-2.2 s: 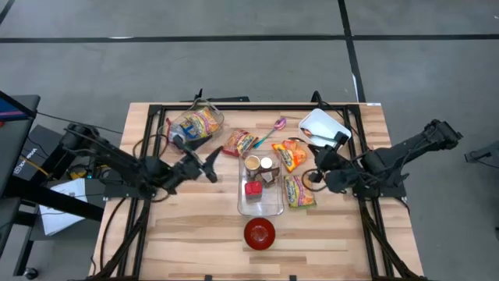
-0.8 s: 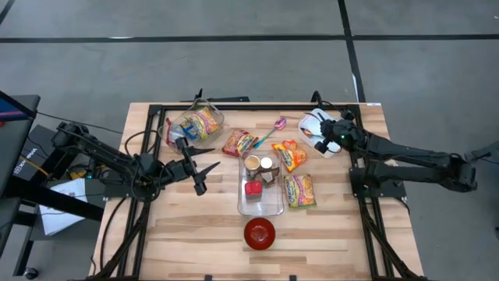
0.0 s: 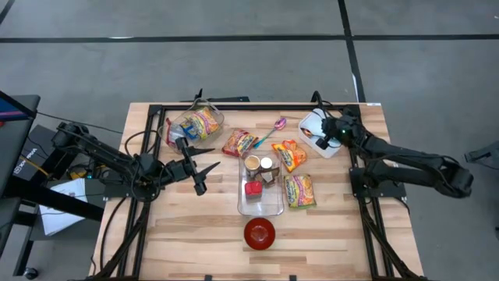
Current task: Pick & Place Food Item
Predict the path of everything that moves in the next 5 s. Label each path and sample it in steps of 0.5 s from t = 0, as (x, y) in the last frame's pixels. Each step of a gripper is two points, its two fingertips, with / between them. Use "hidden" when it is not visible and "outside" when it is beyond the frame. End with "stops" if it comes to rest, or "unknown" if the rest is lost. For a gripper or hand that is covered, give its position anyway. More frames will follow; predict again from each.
metal utensil: (323, 122) (322, 123) (321, 124) (321, 128) (321, 133) stops
robot's right gripper: (323, 120)/(323, 120) (323, 122)/(323, 122) (324, 123)/(324, 123) (322, 124)/(323, 122) (321, 123)/(322, 121) (313, 122)/(315, 120) (317, 152)/(316, 142) (318, 164)/(315, 151) (313, 163)/(317, 158) (309, 179)/(314, 174) (309, 179)/(314, 175)

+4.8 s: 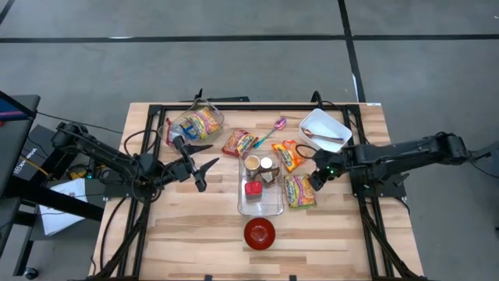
robot's left gripper: (214, 147)/(219, 158) (213, 146)/(219, 158) (213, 146)/(219, 158) (213, 146)/(219, 158) (214, 146)/(219, 158) (214, 146)/(219, 158) (214, 146)/(219, 158) (214, 146)/(219, 158) (215, 151)/(220, 163) (219, 156)/(222, 169) (248, 155)/(251, 174)
robot's right gripper: (310, 180)/(315, 175) (309, 180)/(314, 176) (307, 181)/(311, 177) (305, 182)/(309, 178) (305, 183)/(309, 180) (304, 184)/(307, 181) (306, 185)/(306, 185) (303, 189)/(303, 189) (306, 186)/(306, 186) (306, 179)/(306, 179) (301, 179)/(301, 179)

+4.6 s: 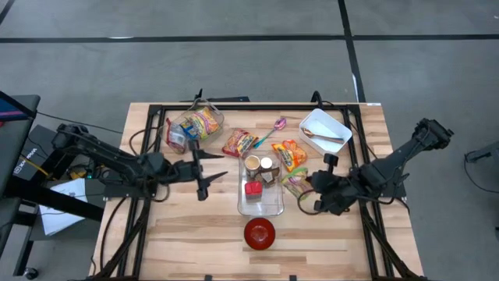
green and yellow snack bag: (299, 183) (293, 183) (288, 182) (284, 180) (281, 178) (280, 177) (280, 176) (280, 177) (279, 177) (275, 168) (267, 149)
robot's left gripper: (224, 157)/(227, 171) (252, 156)/(255, 175) (265, 161)/(265, 179) (270, 164)/(270, 182) (270, 164)/(270, 181) (270, 165)/(270, 182) (270, 171)/(270, 182) (270, 172)/(270, 176) (270, 173)/(270, 174) (270, 171)/(270, 171) (265, 156)/(265, 156)
robot's right gripper: (306, 178)/(306, 178) (299, 181)/(299, 181) (296, 182)/(296, 182) (286, 175)/(286, 175) (285, 174)/(285, 174) (284, 171)/(284, 171) (284, 171)/(284, 171) (285, 171)/(285, 171) (285, 177)/(285, 174) (283, 181)/(288, 165) (289, 182)/(296, 165)

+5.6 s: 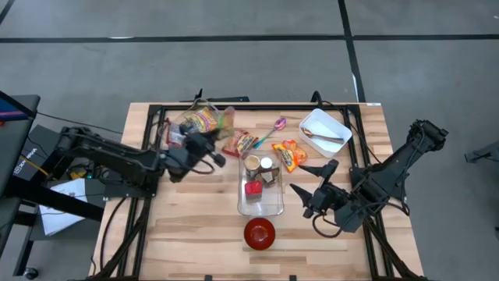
green and yellow snack bag: (225, 123) (201, 114) (193, 114) (198, 116) (201, 117) (202, 119) (202, 120) stops
robot's left gripper: (222, 128)/(222, 128) (193, 115)/(193, 115) (184, 116)/(184, 116) (191, 117)/(191, 117) (196, 116)/(196, 116) (193, 116)/(198, 116) (195, 114)/(198, 115) (207, 116)/(207, 116) stops

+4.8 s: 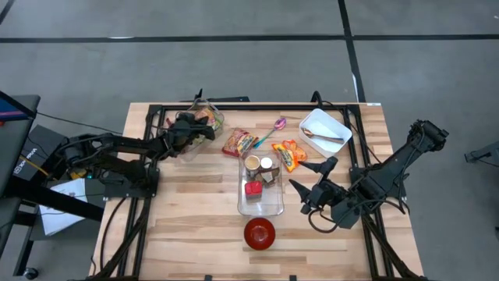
robot's left gripper: (208, 117)/(208, 117) (206, 117)/(206, 117) (208, 117)/(208, 117) (209, 111)/(212, 114) (223, 158)/(223, 165) (224, 161)/(223, 168) (232, 150)/(232, 159) (233, 152)/(232, 159) (233, 153)/(232, 160) (237, 149)/(236, 157) (236, 147)/(235, 155)

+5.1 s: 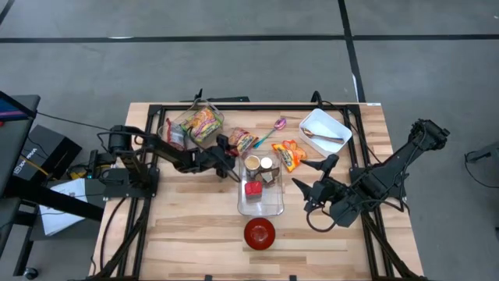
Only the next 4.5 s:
red snack bag: (241, 142) (241, 139) (239, 139) (235, 142) (228, 147) (212, 136) (201, 122) (207, 105) (175, 76) (164, 80)
robot's left gripper: (236, 147)/(235, 155) (233, 146)/(233, 151) (232, 147)/(232, 147) (228, 147)/(228, 147) (226, 144)/(226, 144) (210, 134)/(210, 134) (195, 125)/(195, 125) (196, 107)/(196, 107) (175, 56)/(175, 56) (164, 78)/(164, 78)

